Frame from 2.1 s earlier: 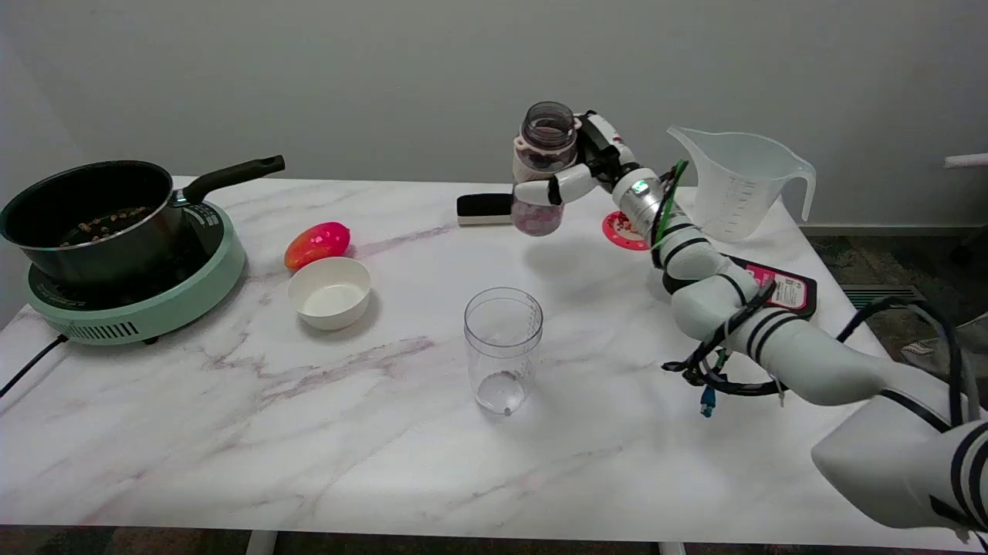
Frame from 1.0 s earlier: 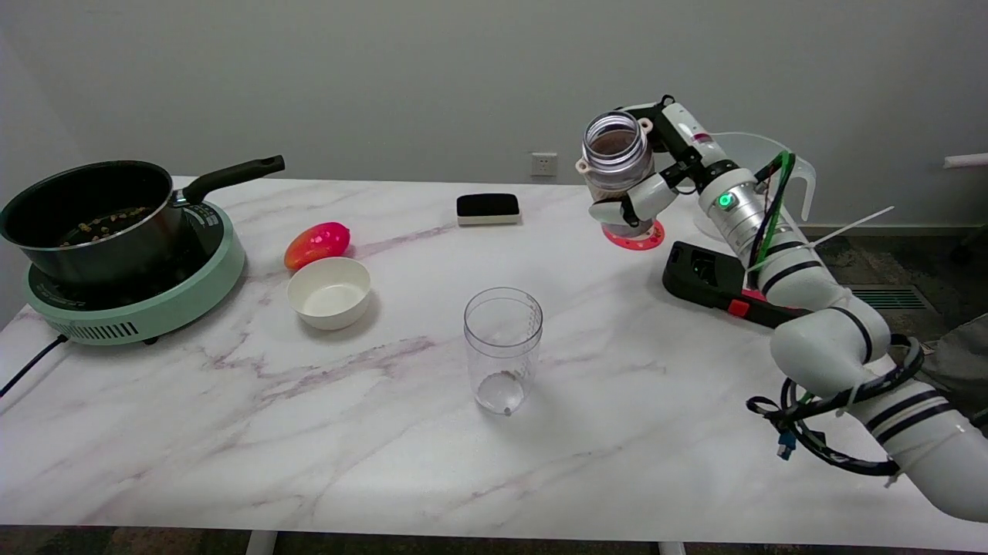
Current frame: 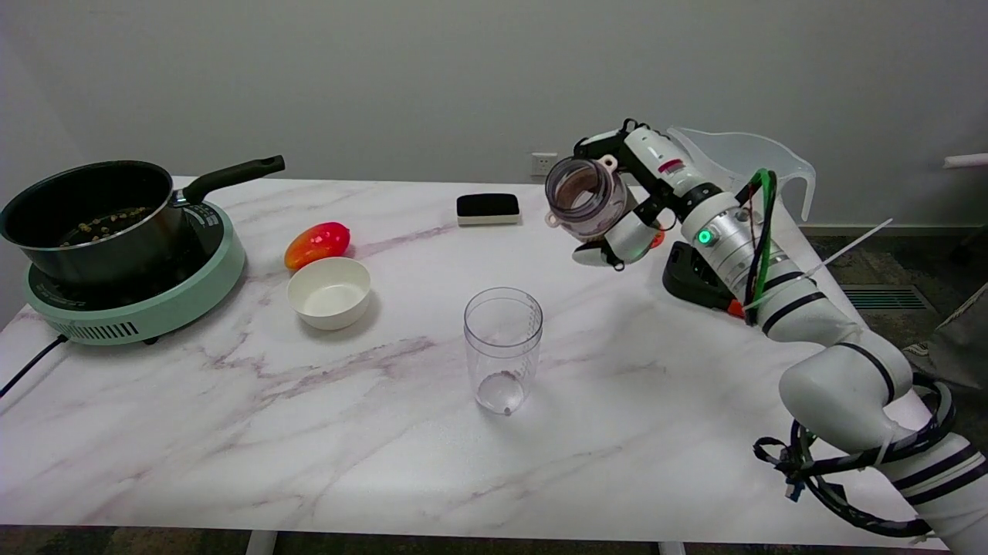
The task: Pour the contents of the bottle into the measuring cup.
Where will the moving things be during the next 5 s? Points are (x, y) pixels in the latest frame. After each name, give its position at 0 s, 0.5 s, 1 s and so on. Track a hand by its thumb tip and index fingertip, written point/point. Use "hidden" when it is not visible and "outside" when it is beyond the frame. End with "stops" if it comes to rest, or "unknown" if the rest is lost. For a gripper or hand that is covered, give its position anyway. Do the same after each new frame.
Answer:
clear bottle with pink collar: (602, 202) (605, 225) (599, 222) (588, 210) (582, 196) (582, 198) (582, 202) (570, 219) stops
five-fingered robot hand: (574, 254)/(573, 185) (580, 279)/(573, 210) (578, 279)/(565, 209) (570, 267)/(553, 198) (564, 255)/(545, 186) (567, 258)/(542, 190) (571, 261)/(540, 197) (565, 276)/(529, 214) (562, 282)/(525, 224) stops

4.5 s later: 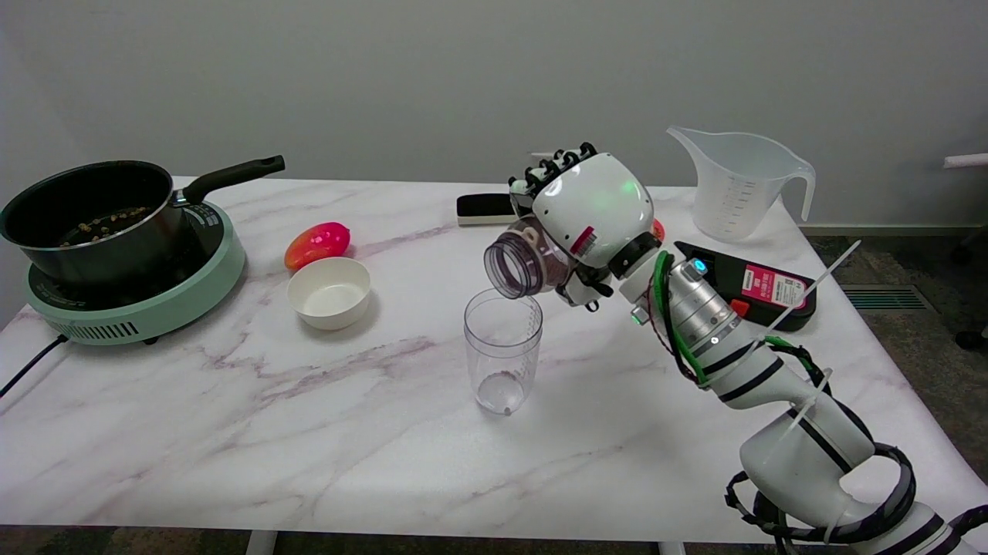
clear bottle with pink collar: (562, 227) (566, 223) (570, 220) (573, 217) (574, 215) (576, 211) stops
small pink candies: hidden hidden hidden hidden hidden hidden hidden (638, 187) (635, 188) (612, 206) (529, 292)
five-fingered robot hand: (560, 282)/(522, 225) (564, 277)/(524, 222) (568, 273)/(525, 219) (570, 269)/(526, 217) stops

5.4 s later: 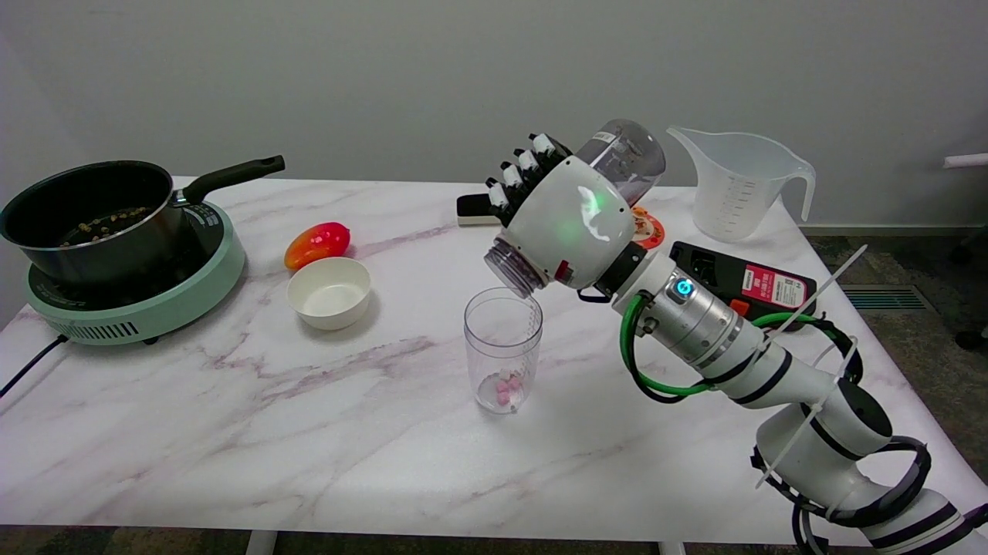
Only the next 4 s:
robot's hand: (558, 200) (558, 203) (561, 203) (562, 198) (556, 194) (547, 213) (546, 218) (549, 208) (554, 202)

